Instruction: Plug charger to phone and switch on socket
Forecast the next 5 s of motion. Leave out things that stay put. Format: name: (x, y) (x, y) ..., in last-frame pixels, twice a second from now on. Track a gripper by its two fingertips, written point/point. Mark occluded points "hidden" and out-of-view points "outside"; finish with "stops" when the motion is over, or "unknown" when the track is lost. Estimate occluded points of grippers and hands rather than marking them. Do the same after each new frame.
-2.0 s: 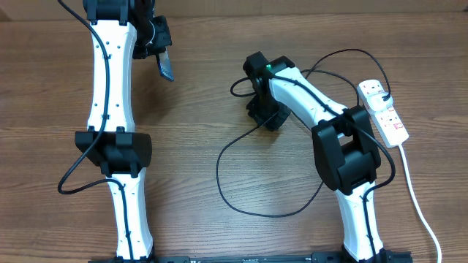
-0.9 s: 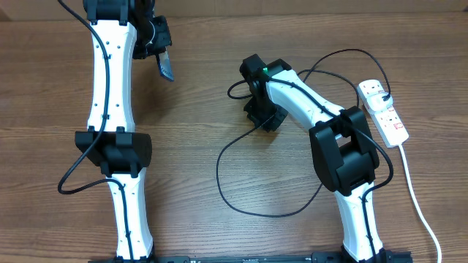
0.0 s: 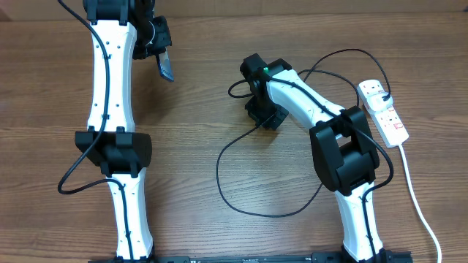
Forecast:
Galaxy smartphone: (162, 57) (162, 58) (183, 38) (206, 21) (209, 17) (201, 17) (187, 19) (179, 22) (179, 24) stops
robot's left gripper: (162, 50)/(162, 50) (162, 51)/(162, 51) (179, 42)/(179, 41) (211, 12)/(211, 12) (214, 9)/(214, 9) (189, 12)/(189, 12) (179, 14)/(179, 14) (179, 16)/(179, 16) (179, 19)/(179, 19) stops
robot's right gripper: (262, 123)/(266, 126) (264, 124)/(266, 125) (258, 109)/(258, 109) (237, 93)/(237, 93) (220, 99)/(220, 99) (212, 131)/(212, 131) (216, 173)/(232, 168) (223, 181)/(244, 174) (212, 218)/(231, 200) (230, 224)/(247, 208) (224, 227)/(242, 207)

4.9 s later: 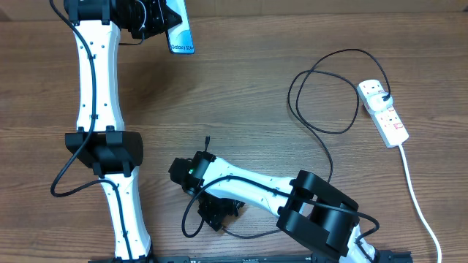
black charger cable: (308, 129) (310, 127) (310, 127) (310, 127) (311, 127) (318, 127) stops
robot's right gripper: (222, 227)/(240, 207) (252, 211)/(272, 194) (236, 185)/(259, 173) (214, 229)/(235, 205) (239, 223)/(261, 206) (284, 192)/(310, 186) (285, 180)/(313, 179) (287, 100)/(304, 110) (284, 104)/(297, 113) (286, 109)/(297, 117) (285, 112)/(293, 117)

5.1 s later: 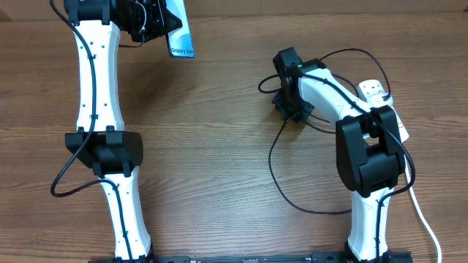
Galaxy smartphone: (178, 29) (178, 30) (178, 30) (181, 26) (192, 16) (200, 12) (203, 12) (203, 12) (186, 20) (161, 28) (155, 31)
black charger cable: (318, 129) (318, 129) (317, 128) (315, 127) (310, 126) (305, 122) stops
robot's left gripper: (178, 25)/(178, 25) (178, 26)/(178, 26) (178, 26)/(178, 26) (181, 18)/(181, 18) (193, 3)/(193, 3) (202, 1)/(202, 1) (205, 1)/(205, 1) (204, 1)/(204, 1) (184, 15)/(184, 15) (158, 29)/(158, 29) (152, 31)/(153, 31)
robot's right gripper: (285, 112)/(293, 117) (287, 113)/(291, 115) (288, 113)/(289, 113) (274, 106)/(274, 106) (248, 89)/(248, 89) (220, 85)/(220, 85) (214, 73)/(214, 73) (220, 72)/(230, 71) (210, 126)/(229, 122) (199, 155)/(218, 147) (215, 170)/(225, 166)

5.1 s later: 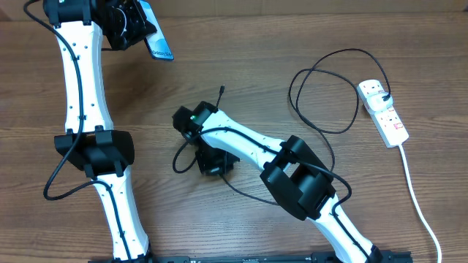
robot's right gripper: (222, 174)/(226, 173) (249, 191)/(249, 191) (259, 176)/(263, 175) (255, 88)/(282, 92) (236, 60)/(270, 68) (243, 73)/(266, 83) (236, 96)/(253, 102) (242, 100)/(256, 105) (243, 105)/(253, 108) (241, 103)/(248, 105) (243, 104)/(248, 105)

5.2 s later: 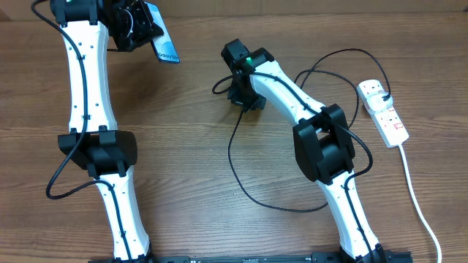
Galaxy smartphone: (162, 33) (162, 33) (162, 33) (162, 33) (168, 23) (185, 8) (189, 6) stops
black charger cable: (308, 123) (308, 123) (308, 123) (308, 123) (307, 123) (300, 117) (296, 113) (295, 112) stops
robot's left gripper: (160, 34)/(160, 34) (160, 34)/(160, 34) (160, 34)/(160, 34) (160, 34)/(160, 34) (165, 25)/(165, 25) outside outside outside outside outside outside
robot's right gripper: (243, 104)/(248, 105) (244, 104)/(248, 105) (245, 104)/(247, 104) (246, 105)/(246, 105) (237, 101)/(237, 101) (204, 79)/(204, 79) (193, 64)/(193, 64) (203, 51)/(203, 51) (198, 50)/(198, 50) (196, 49)/(196, 49) (191, 50)/(191, 50)

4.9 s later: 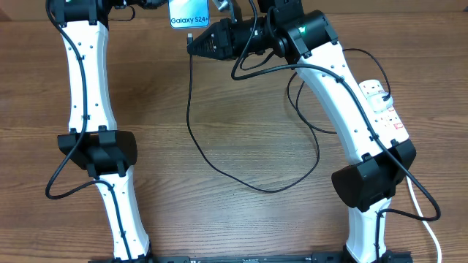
Galaxy smartphone: (189, 4) (189, 4) (189, 4) (189, 4) (189, 4) (189, 4) (188, 3) (187, 3) (188, 2) (170, 12) (154, 23)
black charger cable: (293, 110) (293, 109) (293, 109) (292, 109) (292, 109) (292, 109) (292, 109) (292, 109) (294, 110) (306, 122) (317, 131)
robot's left gripper: outside outside outside outside outside outside outside outside outside (159, 18)/(159, 18) (151, 24)/(151, 24)
robot's right gripper: (191, 51)/(191, 51) (193, 46)/(193, 46) (192, 44)/(192, 44) (192, 47)/(192, 47) (191, 46)/(191, 46) (191, 46)/(191, 46) (190, 44)/(190, 44) (189, 44)/(189, 44) (205, 50)/(205, 50) (236, 87)/(236, 87) (261, 161)/(261, 161)

